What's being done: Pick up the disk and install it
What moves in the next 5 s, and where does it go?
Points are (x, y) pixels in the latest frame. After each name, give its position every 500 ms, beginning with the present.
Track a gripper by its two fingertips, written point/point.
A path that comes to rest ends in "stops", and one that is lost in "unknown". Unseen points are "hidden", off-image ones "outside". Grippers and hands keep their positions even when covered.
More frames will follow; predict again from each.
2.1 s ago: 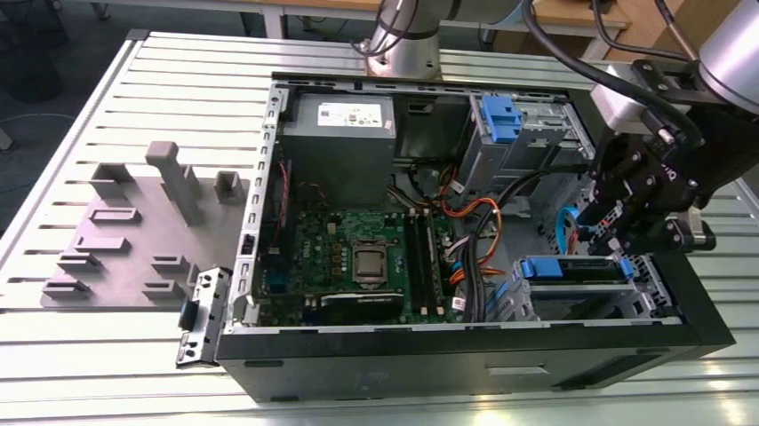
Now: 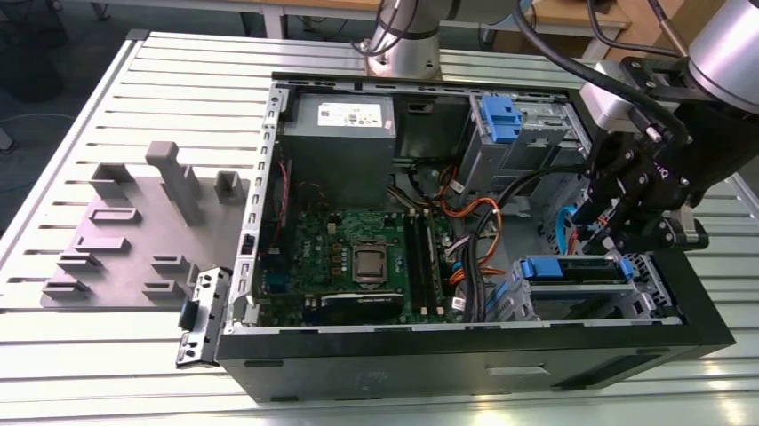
gripper: (585, 222)/(596, 250) (584, 223)/(596, 250) (585, 224)/(595, 249) (588, 234)/(591, 240) (588, 235)/(590, 240) (587, 236)/(589, 242) (587, 237)/(589, 243) (587, 237)/(589, 243) (588, 240)/(590, 245) (590, 245)/(592, 250) (591, 246)/(593, 252)

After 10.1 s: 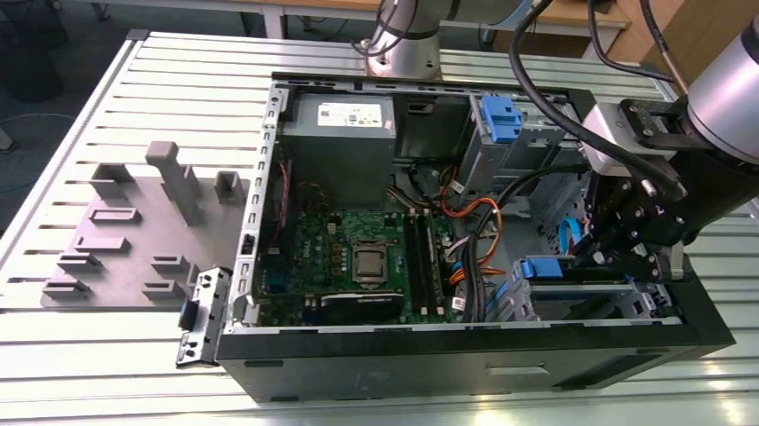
gripper: (586, 256)/(588, 262) (586, 256)/(588, 262) (585, 254)/(588, 263) (584, 253)/(589, 265) (587, 250)/(591, 263) (593, 244)/(598, 256) (598, 239)/(603, 251) (599, 239)/(604, 251) (607, 239)/(613, 252) stops

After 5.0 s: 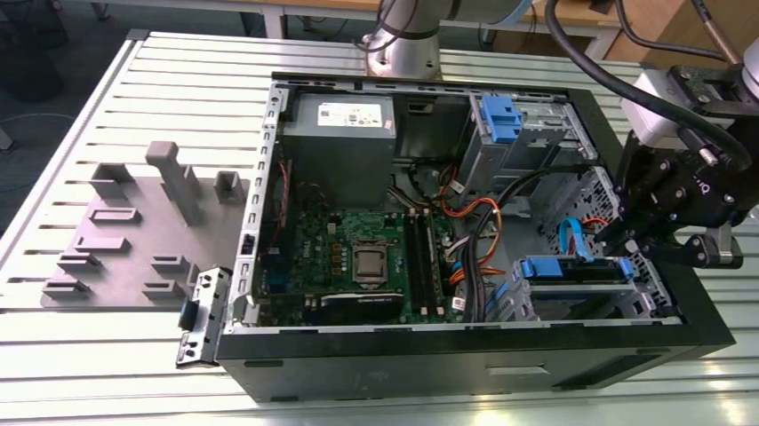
gripper: (612, 239)/(617, 252) (612, 239)/(618, 252) (612, 237)/(617, 250) (608, 230)/(613, 243) (604, 223)/(609, 235) (603, 222)/(608, 234) (606, 222)/(611, 234) (610, 222)/(615, 234) (615, 224)/(620, 235) stops

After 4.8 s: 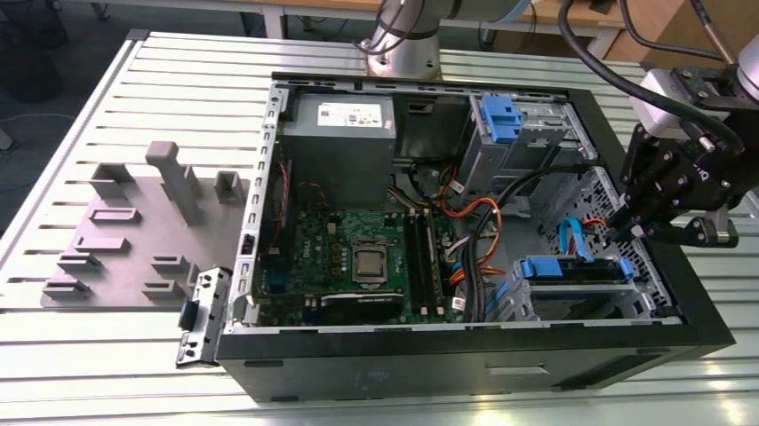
gripper: (619, 226)/(624, 238) (619, 226)/(624, 238) (619, 227)/(624, 238) (618, 227)/(624, 238) (620, 230)/(622, 235) (620, 230)/(622, 235) (617, 230)/(619, 235) (610, 230)/(612, 235) (609, 233)/(611, 239) (612, 240)/(614, 246) (615, 248)/(618, 253)

